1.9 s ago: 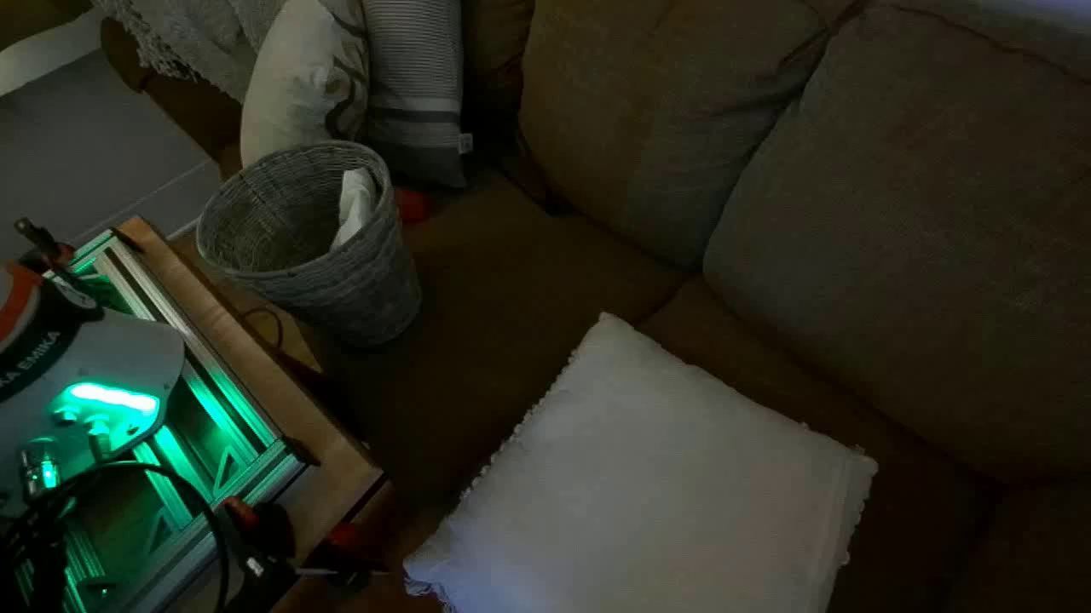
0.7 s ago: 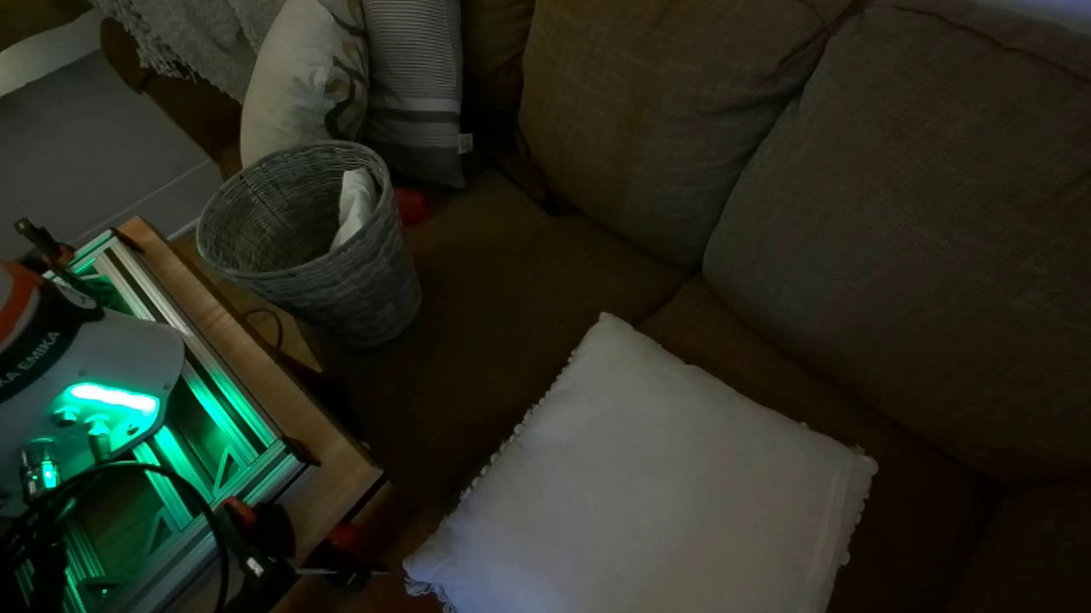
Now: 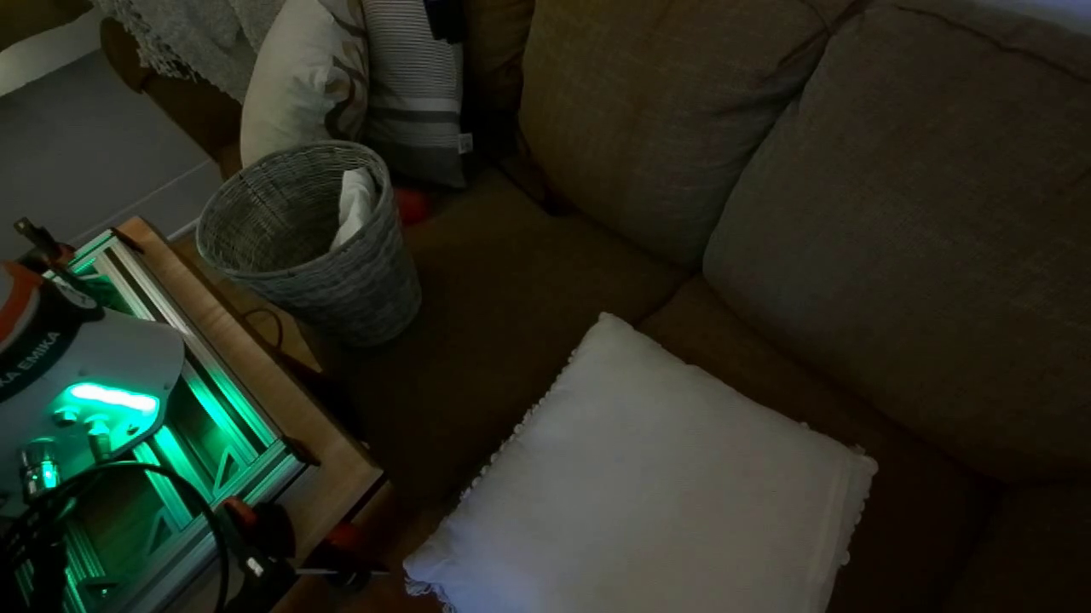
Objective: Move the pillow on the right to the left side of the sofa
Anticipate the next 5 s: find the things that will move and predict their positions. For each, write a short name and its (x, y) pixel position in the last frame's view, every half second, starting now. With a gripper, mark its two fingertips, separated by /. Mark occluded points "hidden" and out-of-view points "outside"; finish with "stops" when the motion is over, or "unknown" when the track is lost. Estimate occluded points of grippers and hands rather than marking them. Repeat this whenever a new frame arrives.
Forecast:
gripper: (453, 34)/(462, 40) (475, 114)/(483, 112) (549, 240)/(559, 236) (555, 257)/(565, 258) (577, 270)/(584, 271) (566, 304)/(573, 319) (595, 304)/(584, 323) (598, 299)/(584, 320) (590, 302)/(576, 319) (559, 321)/(547, 318) (591, 334)/(578, 330)

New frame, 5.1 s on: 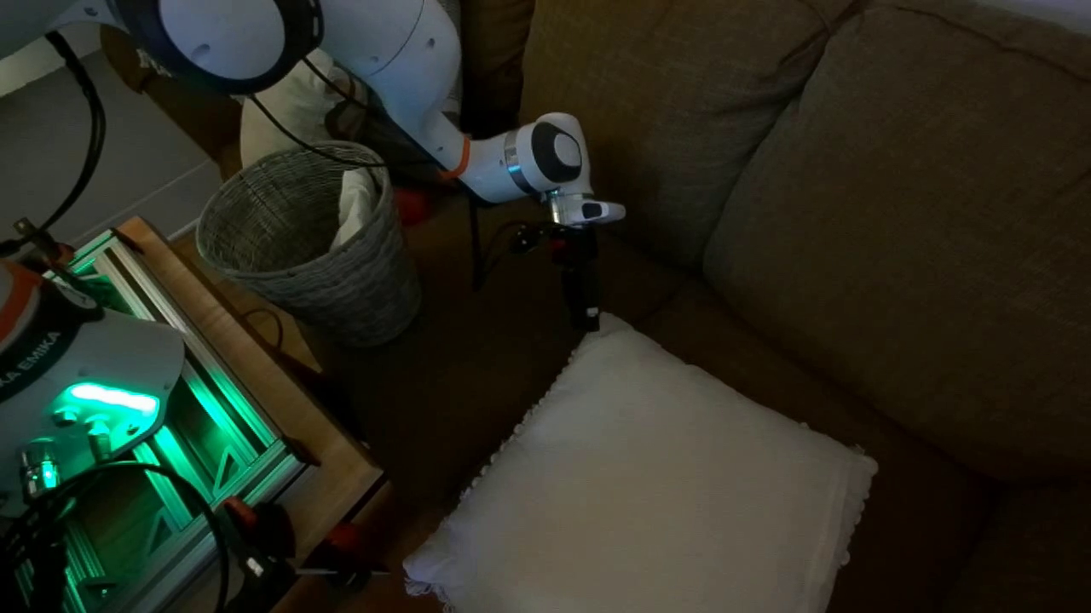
gripper: (595, 329)/(581, 327) (613, 310)/(600, 312) (606, 304)/(599, 310) (597, 333)/(595, 337) (592, 335)/(592, 336) (595, 324)/(593, 325) (602, 316)/(599, 314) (605, 323)/(605, 324) (592, 344)/(596, 349) (607, 366)/(609, 366) (616, 367)/(616, 366)

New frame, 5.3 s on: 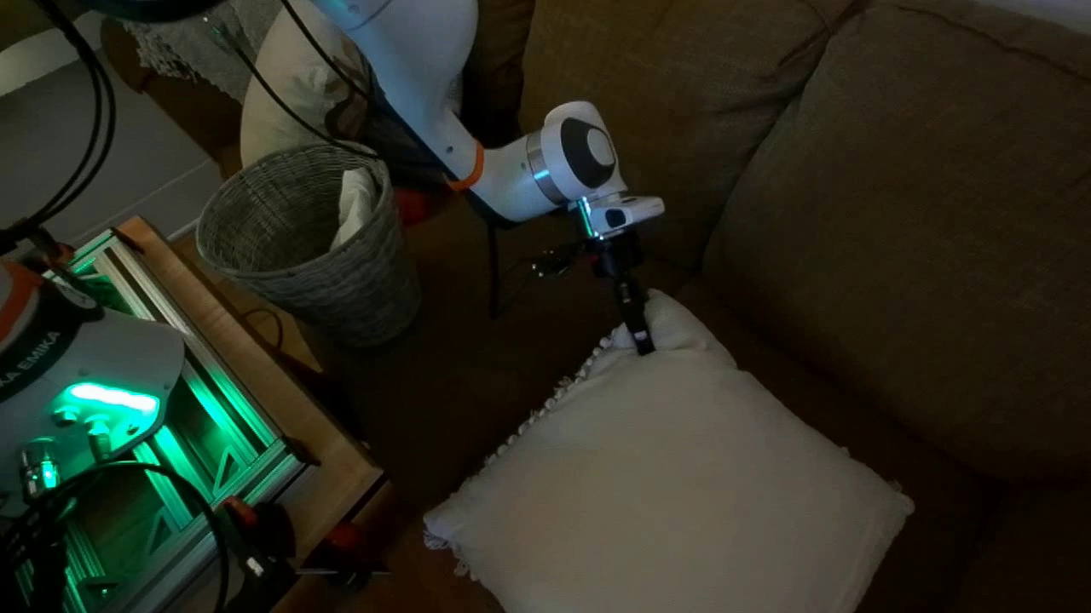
white pom-pom pillow: (672, 514) (687, 489) (702, 463) (694, 329) (732, 188) (713, 106) (652, 60) (591, 15) hidden hidden hidden
gripper: (649, 352)/(649, 351) (698, 317)/(699, 314) (684, 299)/(685, 296) (669, 170)/(671, 166) outside outside outside outside outside outside outside

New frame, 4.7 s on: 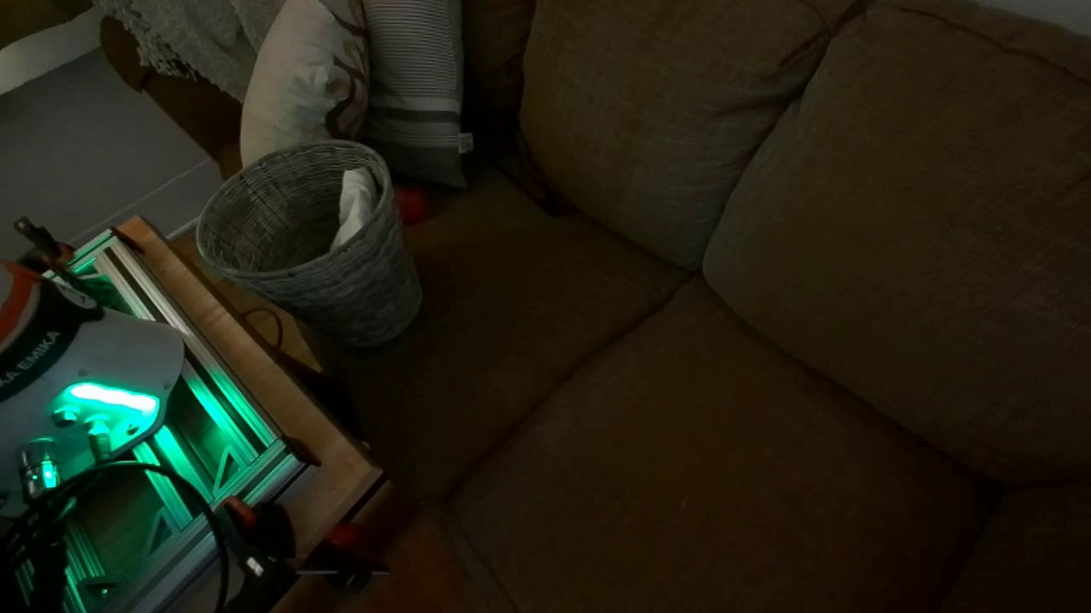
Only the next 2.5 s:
white pom-pom pillow: hidden (349, 0) (345, 0) (346, 0) (335, 0) (307, 0)

